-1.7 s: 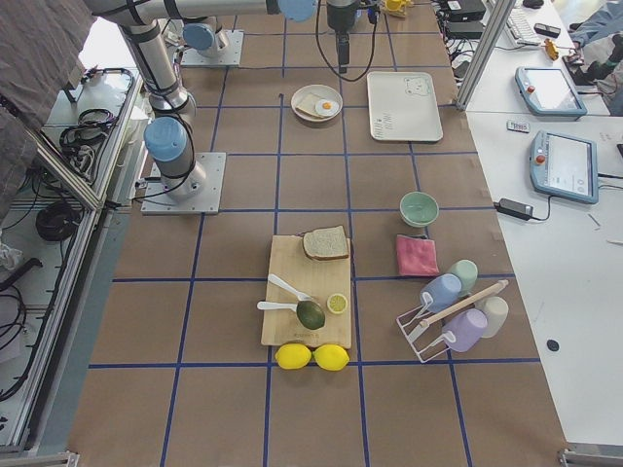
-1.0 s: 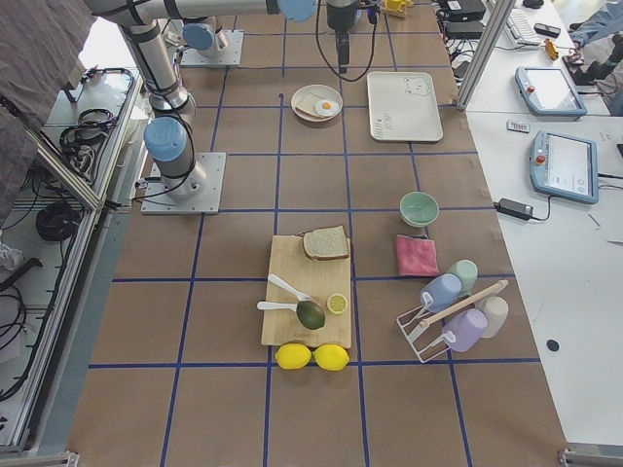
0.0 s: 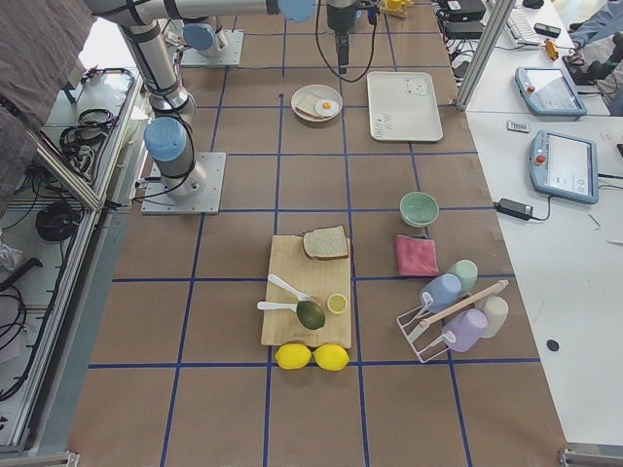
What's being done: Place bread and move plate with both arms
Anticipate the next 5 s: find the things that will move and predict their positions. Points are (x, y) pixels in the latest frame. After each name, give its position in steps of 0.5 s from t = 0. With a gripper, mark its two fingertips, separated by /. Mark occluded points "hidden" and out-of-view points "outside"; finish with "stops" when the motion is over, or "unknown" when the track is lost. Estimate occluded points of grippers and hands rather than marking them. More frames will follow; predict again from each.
robot's right gripper: (341, 54)/(343, 73) (341, 54)/(343, 73) (341, 54)/(342, 73) (341, 54)/(342, 73) (343, 58)/(345, 77) (349, 85)/(352, 106) (338, 164)/(340, 190) (320, 220)/(320, 247) (322, 239)/(321, 260) (327, 245)/(326, 260) (328, 248)/(327, 258)

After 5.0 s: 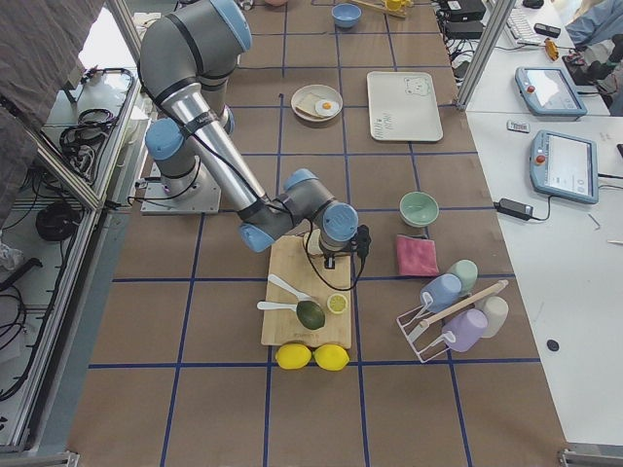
bread slice: (325, 243) (330, 229) (335, 215) (340, 202) (338, 156) (336, 107) (330, 101) (324, 98) stops
robot's right gripper: (328, 249)/(328, 257) (329, 249)/(329, 254) (334, 237)/(334, 241) (343, 197)/(343, 200) (346, 135)/(345, 138) (329, 85)/(328, 88) (315, 84)/(314, 86) (318, 87)/(317, 90) (316, 92)/(315, 94) (321, 97)/(317, 105) (330, 84)/(320, 103)

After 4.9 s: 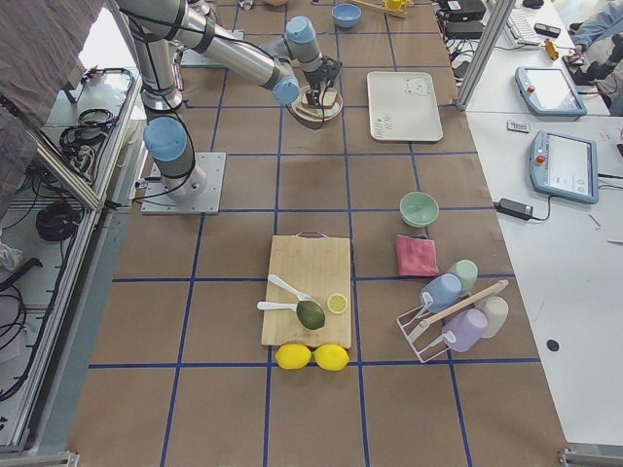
robot's left gripper: outside/(316, 3) outside/(316, 2) outside/(320, 0) outside/(327, 10) (328, 22)/(329, 35) (326, 49)/(325, 61) (321, 66)/(320, 76) (320, 77)/(319, 85) (319, 81)/(318, 88) (318, 84)/(318, 88) (319, 86)/(318, 88)
robot's right gripper: (329, 86)/(319, 105) (338, 78)/(330, 96) (349, 75)/(345, 93) (350, 56)/(349, 74) (345, 55)/(348, 74) stops

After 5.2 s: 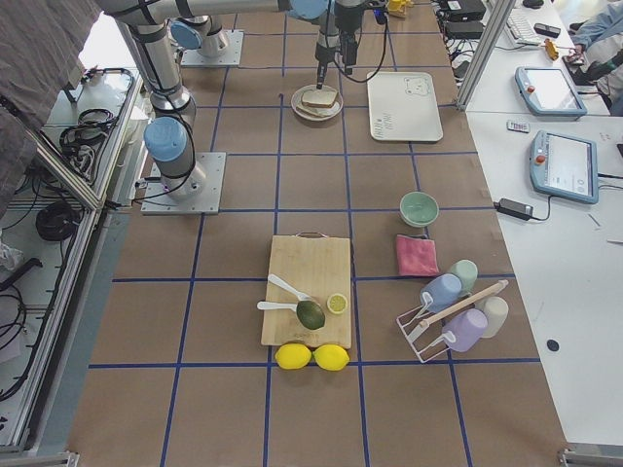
bread slice: (319, 97) (327, 92) (335, 87) (352, 85) (378, 85) (399, 86) (400, 90) (402, 95) stops
round cream plate: (317, 102) (326, 97) (334, 91) (351, 89) (377, 89) (398, 90) (400, 94) (401, 99) stops
robot's left gripper: (319, 87)/(319, 87) (322, 84)/(322, 85) (331, 75)/(331, 76) (350, 64)/(350, 64) (379, 67)/(379, 67) (393, 79)/(393, 79) (392, 82)/(394, 83) (388, 64)/(396, 71) (377, 33)/(383, 43) (353, 14)/(359, 24) (331, 5)/(334, 18)

